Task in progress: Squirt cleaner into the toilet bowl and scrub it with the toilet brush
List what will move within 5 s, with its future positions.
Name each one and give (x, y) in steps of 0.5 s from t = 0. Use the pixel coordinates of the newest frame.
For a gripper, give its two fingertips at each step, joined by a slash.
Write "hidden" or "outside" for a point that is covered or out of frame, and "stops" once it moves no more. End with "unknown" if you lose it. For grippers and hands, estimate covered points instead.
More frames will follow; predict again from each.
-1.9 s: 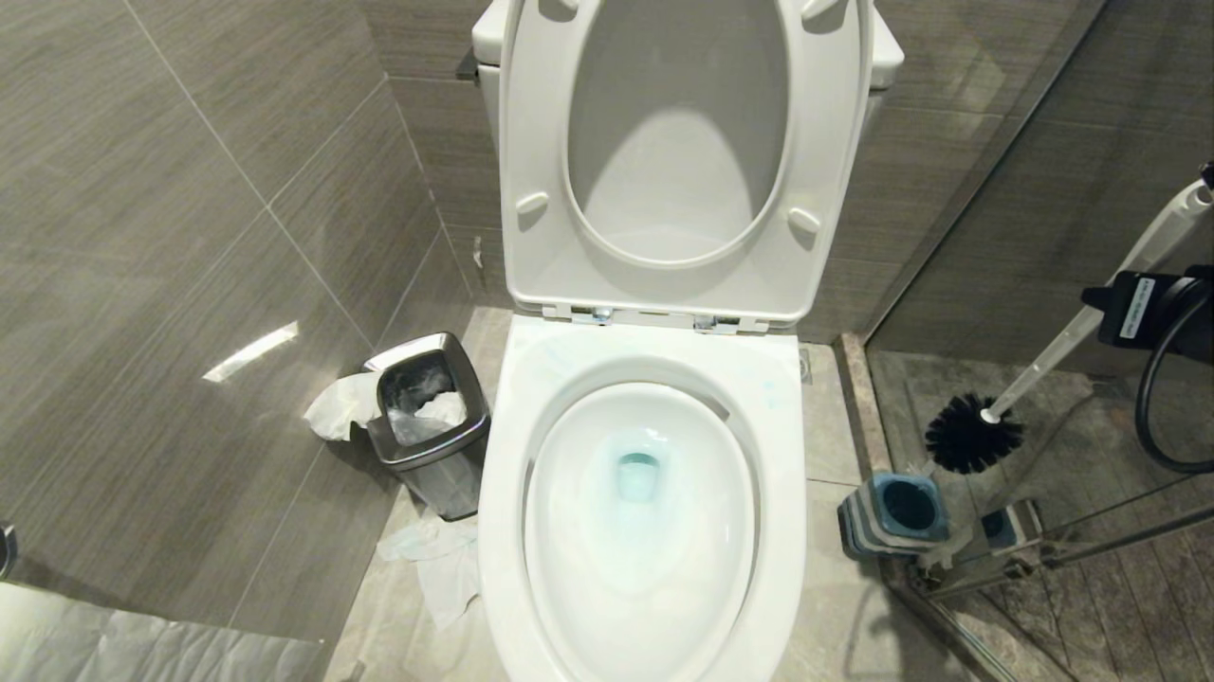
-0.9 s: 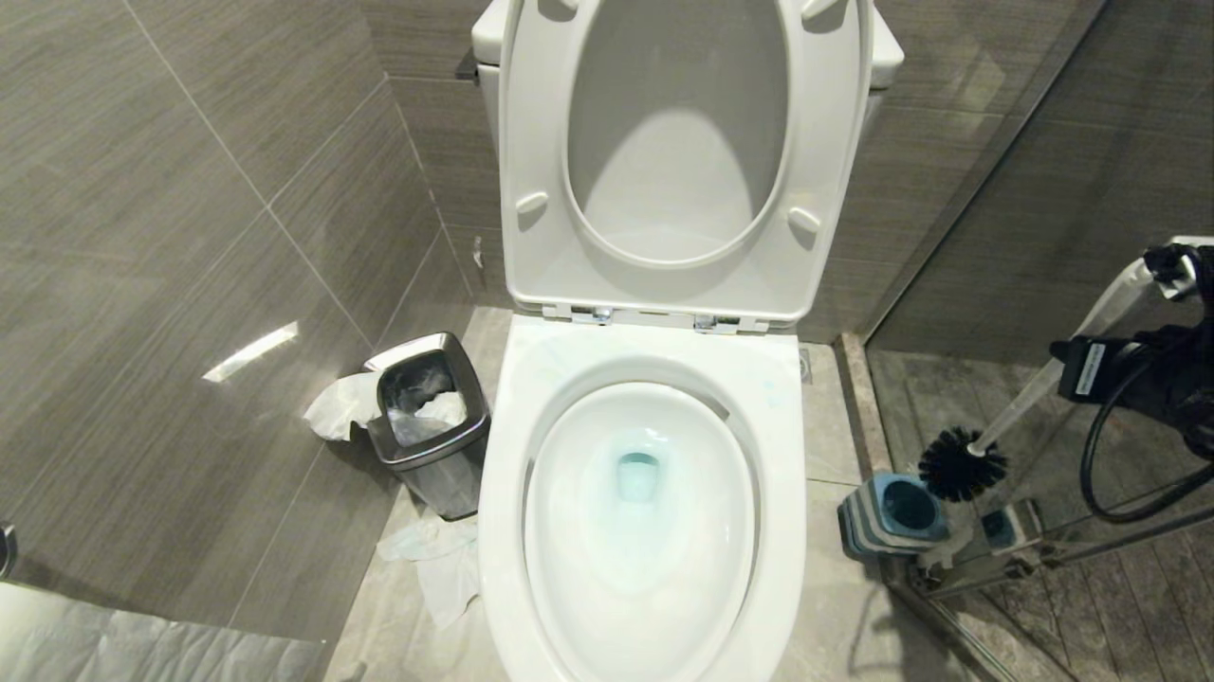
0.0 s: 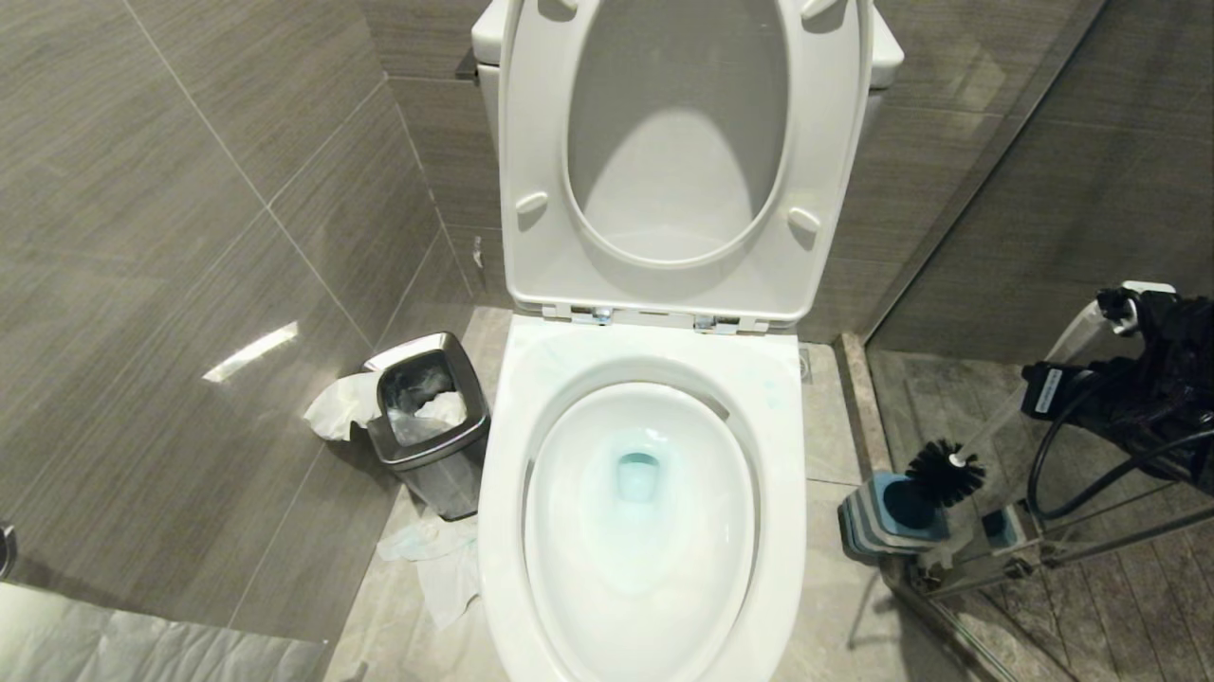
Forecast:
toilet brush with white handle and black bristles: (1011, 405) (987, 431) (973, 439) (967, 448) (958, 458) (954, 464) stops
right gripper: (1093, 316)/(1115, 303) (1055, 355)/(1078, 340) (1030, 373)/(1051, 360) (1016, 388)/(1037, 375) (1003, 411)/(1022, 396) (998, 421)/(1015, 405) (986, 426)/(1013, 405) (947, 444)/(1009, 402) (952, 449)/(1031, 407) (983, 457)/(1077, 414) (1041, 407)/(1129, 371)

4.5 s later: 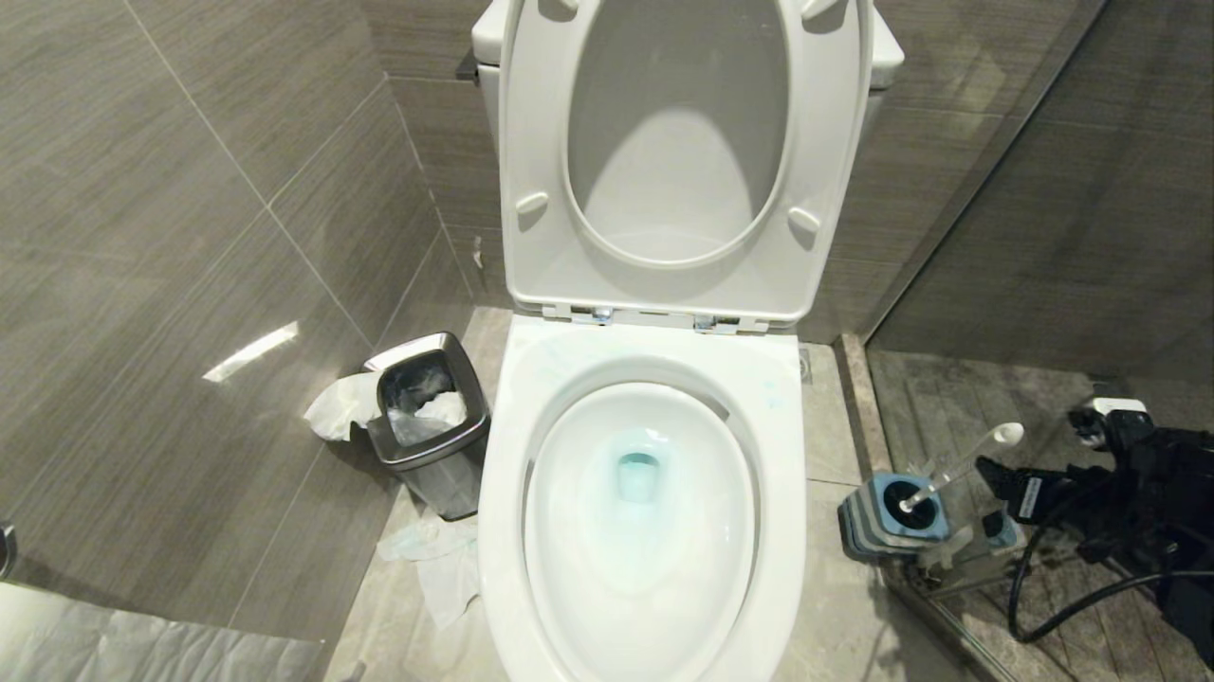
right gripper: (979, 460)/(1074, 417) (1037, 411)/(1126, 374) (1095, 361)/(1177, 332) (1134, 328)/(1212, 303) outside outside outside outside outside outside outside

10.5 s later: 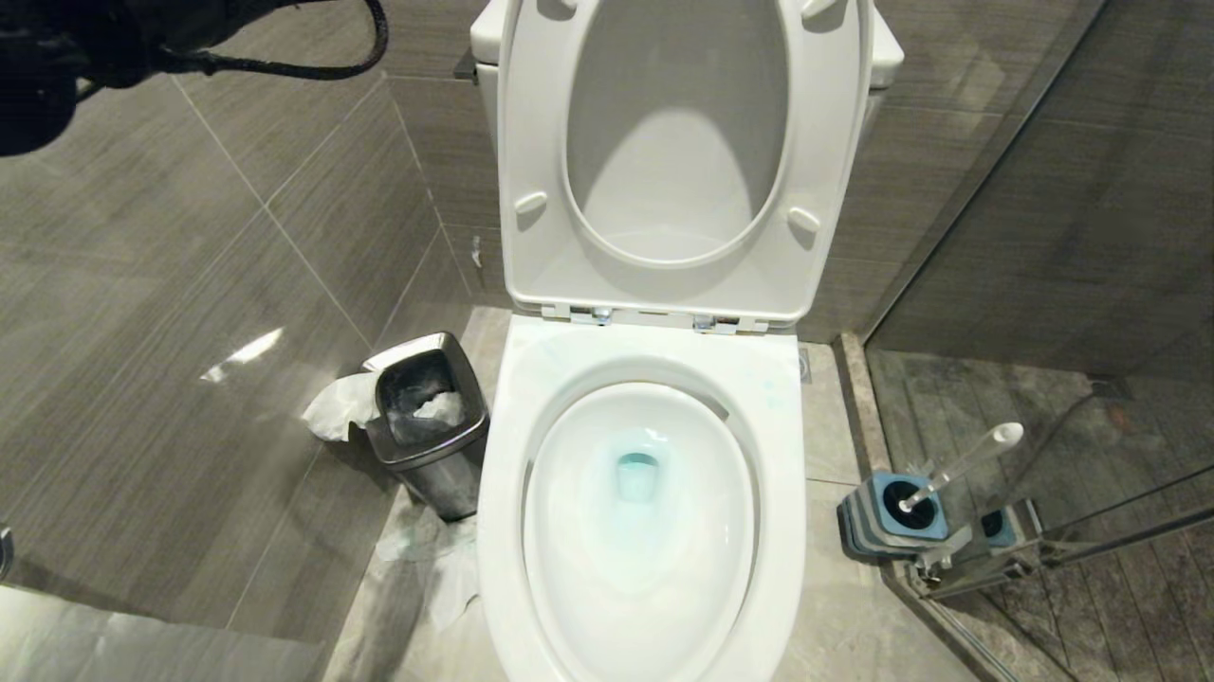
toilet brush with white handle and black bristles: (952, 474) (952, 474) (955, 472) (974, 460) (990, 452) (1005, 444) (1023, 436) (1047, 428) stops
white toilet seat and lid: (677, 136) (677, 136) (678, 135) (685, 123) (690, 115) (696, 107) (702, 98) (711, 85) stops

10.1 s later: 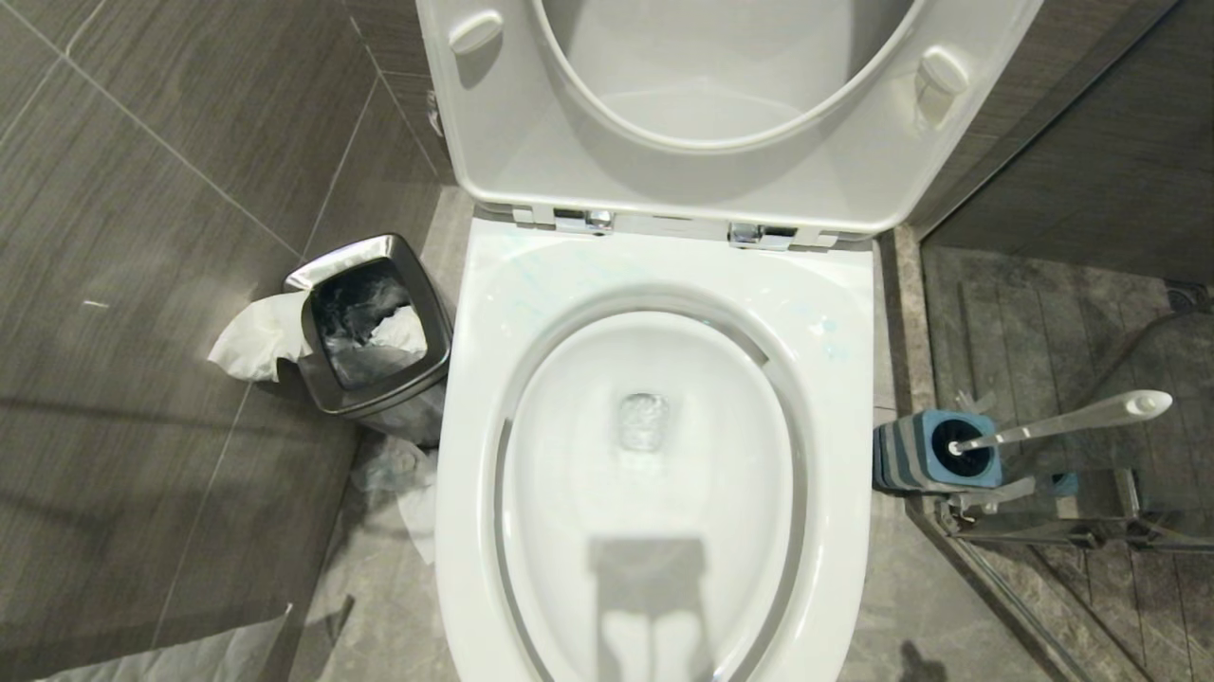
white toilet seat and lid: (711, 85) (711, 85) (711, 85) (711, 85) (711, 85) (711, 85) (711, 85) (715, 85) (722, 85) (737, 87) (742, 91)

